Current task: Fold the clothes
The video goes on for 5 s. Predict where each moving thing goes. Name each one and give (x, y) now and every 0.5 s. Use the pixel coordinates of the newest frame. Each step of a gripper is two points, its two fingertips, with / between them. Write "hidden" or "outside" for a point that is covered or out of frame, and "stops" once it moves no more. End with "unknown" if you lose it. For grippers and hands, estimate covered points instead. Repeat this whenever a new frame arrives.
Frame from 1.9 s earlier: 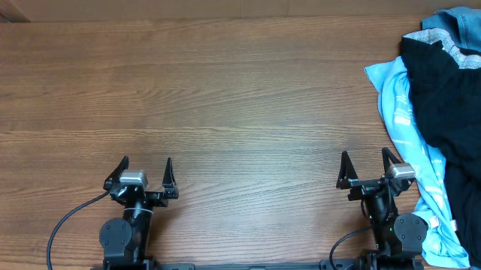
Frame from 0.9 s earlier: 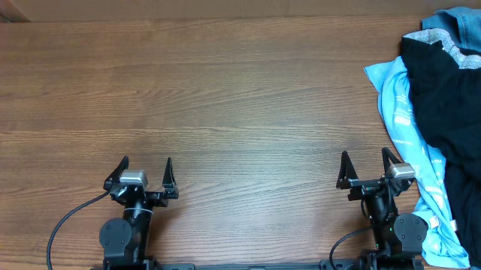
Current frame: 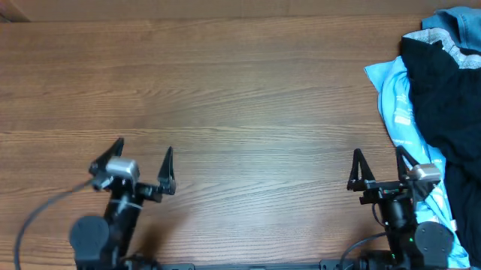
black shorts: (449, 101) (449, 101) (449, 101) (449, 101) (430, 99) (334, 90) (319, 100) (304, 111) (262, 102) (237, 80) (224, 78)
robot's left gripper: (124, 141)/(169, 149) (138, 72)/(180, 82) (165, 71)/(199, 77) (167, 71)/(201, 77) (165, 61)/(198, 67) (93, 32)/(137, 30) (192, 62)/(220, 85) (239, 94)/(239, 95) (220, 31)/(220, 31) outside outside
robot's right gripper: (356, 149)/(396, 147) (373, 74)/(418, 81) (478, 51)/outside outside outside (310, 34)/(310, 34) (296, 48)/(296, 48) (297, 49)/(297, 49) (303, 63)/(324, 61) (235, 103)/(254, 97) (200, 114)/(217, 100)

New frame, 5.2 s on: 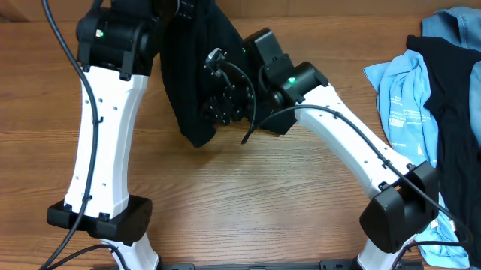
black shorts: (220, 79) (215, 57) (210, 36) (232, 35) (254, 34) (262, 41) (259, 93) (259, 139) (252, 116) stops
robot's left gripper: outside outside outside outside outside (162, 26)/(163, 26) (128, 45)/(128, 45) (163, 61)/(163, 61) (190, 28)/(216, 35) (140, 18)/(179, 20) (175, 33)/(212, 37)
robot's right gripper: (201, 113)/(215, 98) (186, 120)/(194, 105) (278, 29)/(278, 29) (361, 9)/(361, 9) outside (348, 36)/(348, 36) (408, 76)/(408, 76) (378, 73)/(378, 73) (317, 29)/(337, 28) (324, 17)/(355, 20) (308, 44)/(328, 46)

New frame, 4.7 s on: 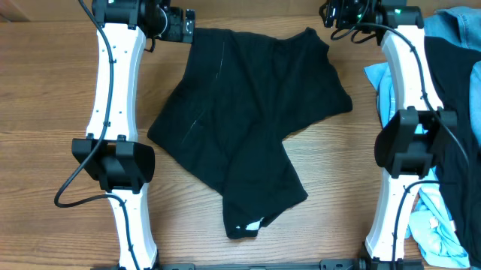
black shorts: (251, 116) (251, 116) (271, 100) (271, 100) (271, 100) (271, 100) (271, 98) (280, 97) (282, 97) (282, 97) (286, 95)
robot's left gripper: (156, 28)/(193, 30) (209, 33)/(246, 44) (200, 26)/(237, 38) (187, 26)/(230, 40) (174, 35)/(219, 47) (162, 27)/(208, 38) (163, 28)/(208, 37) (163, 29)/(208, 38) (171, 55)/(211, 66) stops
robot's right gripper: (320, 13)/(347, 15) (313, 40)/(322, 41) (352, 30)/(376, 43) (358, 26)/(387, 44) (328, 117)/(366, 137) (273, 183)/(300, 203) (269, 182)/(283, 194) (336, 160)/(339, 162) (342, 147)/(361, 165) (337, 152)/(348, 165) (354, 130)/(354, 130)

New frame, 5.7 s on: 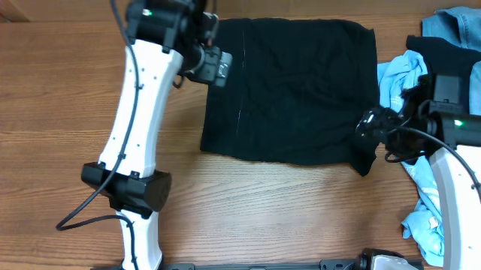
black shorts: (292, 92) (292, 92) (290, 94) (280, 97) (279, 96) (277, 97) (274, 95) (267, 95) (266, 100) (264, 90) (256, 82)
robot's left gripper: (183, 72)/(222, 79) (204, 136)/(238, 137) (217, 146)/(217, 146) (194, 145)/(195, 144) (193, 144)/(194, 144) (186, 143)/(187, 143) (186, 143)/(187, 143) (180, 121)/(181, 121) (164, 129)/(164, 129) (163, 89)/(163, 89) (158, 60)/(165, 58)
robot's right gripper: (355, 124)/(389, 144) (349, 127)/(383, 146) (349, 127)/(383, 146) (315, 170)/(345, 188) (340, 151)/(341, 152) (316, 165)/(338, 176) (328, 173)/(329, 174) (358, 152)/(358, 152) (366, 150)/(366, 150) (344, 65)/(344, 65) (324, 40)/(324, 40)

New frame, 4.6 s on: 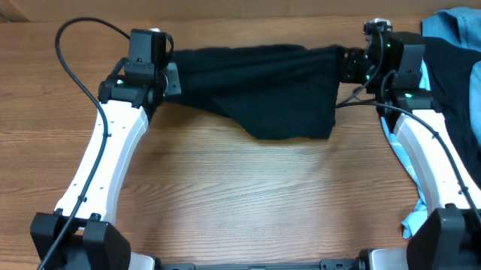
black shorts: (263, 88) (255, 82) (250, 81) (249, 81) (249, 81) (249, 81) (247, 79) (246, 79) (245, 77) stops
robot's left gripper: (159, 77)/(159, 77) (145, 57)/(172, 51) (142, 76)/(177, 72) (156, 88)/(186, 80) (169, 74)/(182, 69) (161, 71)/(193, 68) (151, 51)/(186, 54) (160, 62)/(193, 63) (164, 47)/(196, 48) (132, 51)/(167, 43) (140, 55)/(172, 51)
robot's right gripper: (339, 53)/(339, 53) (322, 38)/(322, 38) (307, 26)/(339, 25) (303, 58)/(333, 63) (303, 60)/(333, 65) (311, 59)/(341, 65) (318, 74)/(349, 78) (310, 87)/(338, 89) (307, 94)/(332, 97) (323, 73)/(323, 73) (310, 88)/(310, 88)

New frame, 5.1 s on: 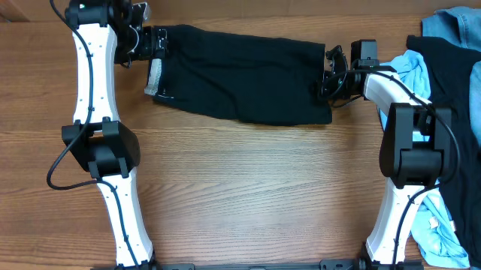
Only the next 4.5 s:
black shorts: (242, 76) (242, 76) (242, 80) (239, 82) (259, 87) (276, 92) stops
robot's left gripper: (140, 58)/(171, 53) (139, 76)/(160, 65) (185, 73)/(186, 73) (162, 78)/(163, 77) (255, 57)/(256, 57) (273, 75)/(275, 75) (262, 71)/(293, 77) (291, 63)/(317, 65) (219, 64)/(248, 65) (216, 77)/(244, 79)
robot's right gripper: (310, 88)/(310, 88) (311, 93)/(311, 93) (311, 94)/(312, 94) (301, 101)/(301, 101) (298, 101)/(298, 101) (298, 99)/(298, 99) (357, 38)/(369, 47) (360, 44)/(373, 53) (310, 86)/(310, 86) (318, 86)/(340, 91)

